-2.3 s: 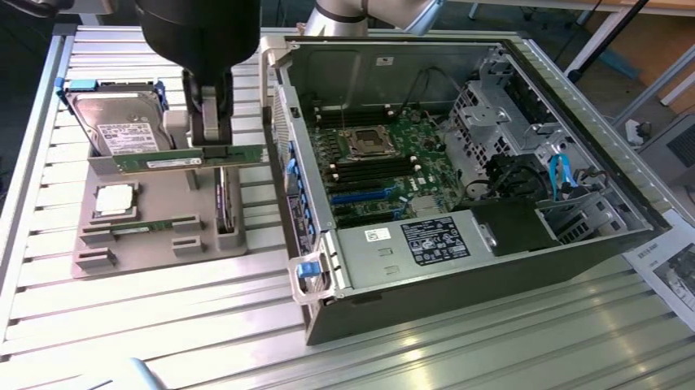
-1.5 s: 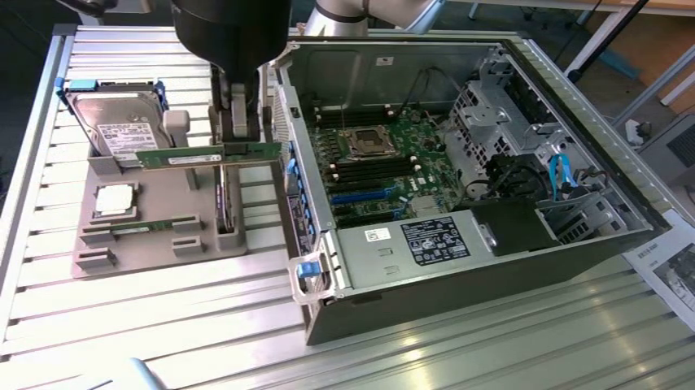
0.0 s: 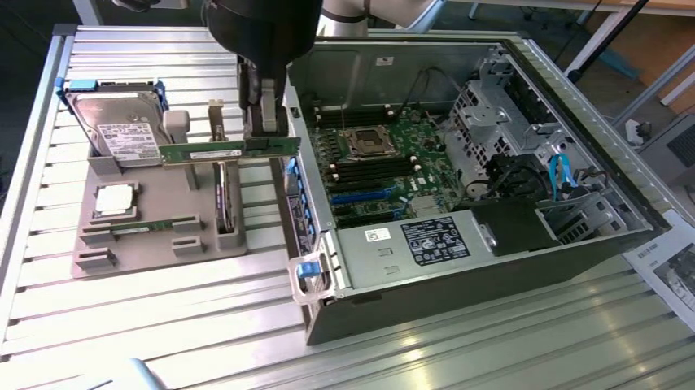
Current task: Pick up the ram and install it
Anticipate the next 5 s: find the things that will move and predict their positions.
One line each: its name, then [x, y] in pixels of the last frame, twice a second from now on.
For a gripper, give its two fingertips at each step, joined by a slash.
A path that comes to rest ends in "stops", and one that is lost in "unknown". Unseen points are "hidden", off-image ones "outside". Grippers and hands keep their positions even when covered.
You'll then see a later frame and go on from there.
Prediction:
green RAM stick: [230, 151] [237, 150] [244, 149] [251, 149] [268, 147] [284, 146] [305, 144] [325, 143] [343, 141] [362, 140] [380, 138]
black two-finger gripper: [256, 149]/[256, 144] [263, 149]/[263, 143] [270, 148]/[270, 143] [277, 147]/[277, 142] [293, 147]/[293, 141] [308, 145]/[308, 140] [327, 143]/[327, 138] [346, 142]/[346, 137] [364, 141]/[363, 135] [382, 139]/[381, 134] [399, 138]/[398, 133]

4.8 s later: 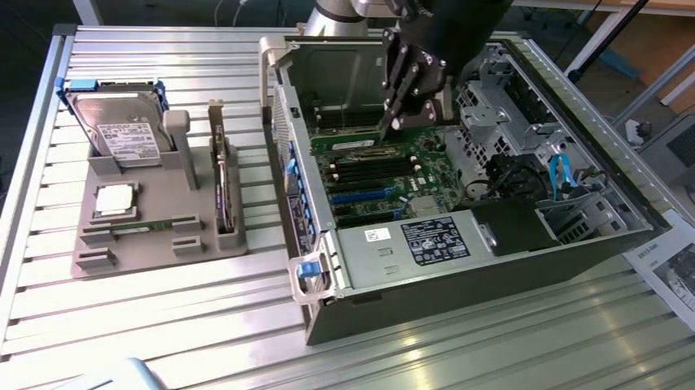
green RAM stick: [374, 139] [389, 138] [405, 137] [420, 136] [436, 135] [442, 134] [442, 134] [442, 134] [437, 128] [430, 120] [424, 113]
black two-finger gripper: [393, 139]/[392, 133] [408, 138]/[407, 132] [423, 137]/[422, 131] [438, 136]/[436, 130] [452, 135]/[451, 129] [458, 134]/[457, 129] [458, 134]/[457, 129] [458, 134]/[457, 129] [453, 128]/[452, 122] [446, 120]/[445, 115] [441, 113]/[440, 108]

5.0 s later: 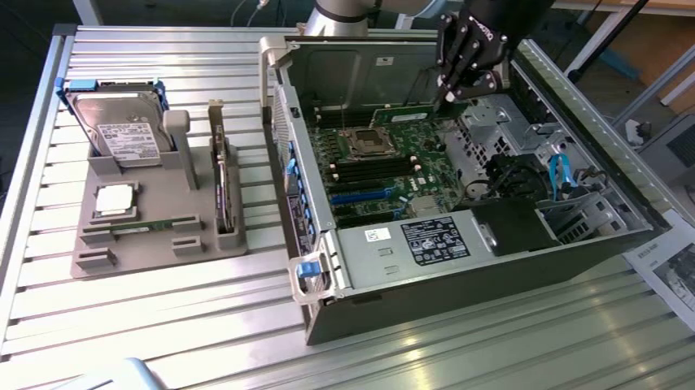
green RAM stick: [424, 113] [419, 108] [414, 103] [411, 99] [407, 94] [406, 92] [405, 91] [404, 91] [403, 94] [402, 98] [399, 104]
black two-finger gripper: [441, 113]/[440, 108] [436, 108]/[435, 103] [432, 103]/[430, 99] [428, 99]/[427, 94] [425, 94]/[424, 90] [423, 92]/[422, 87] [422, 91]/[421, 87] [422, 91]/[421, 87] [420, 94]/[419, 89] [419, 98]/[418, 94] [417, 104]/[416, 100]

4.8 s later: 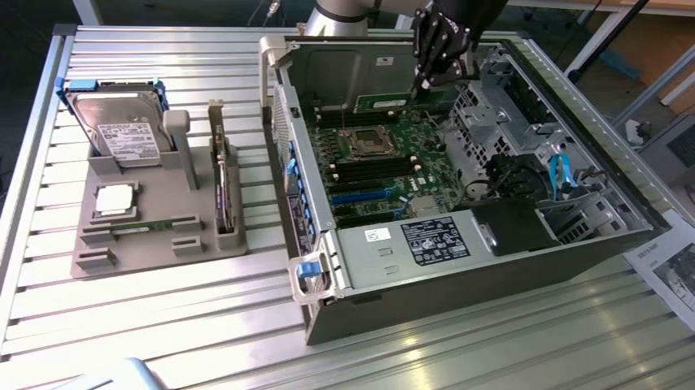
green RAM stick: [401, 101] [398, 107] [396, 111] [394, 116] [392, 120] [391, 123] [390, 126] [389, 128] [388, 131] [387, 134] [385, 137]
black two-finger gripper: [418, 101]/[417, 96] [415, 107]/[414, 103] [414, 111]/[413, 106] [412, 115]/[410, 110] [410, 118]/[409, 114] [408, 122]/[407, 118] [407, 125]/[406, 120] [406, 127]/[405, 123] [405, 130]/[404, 125] [404, 133]/[403, 128] [403, 136]/[402, 131]

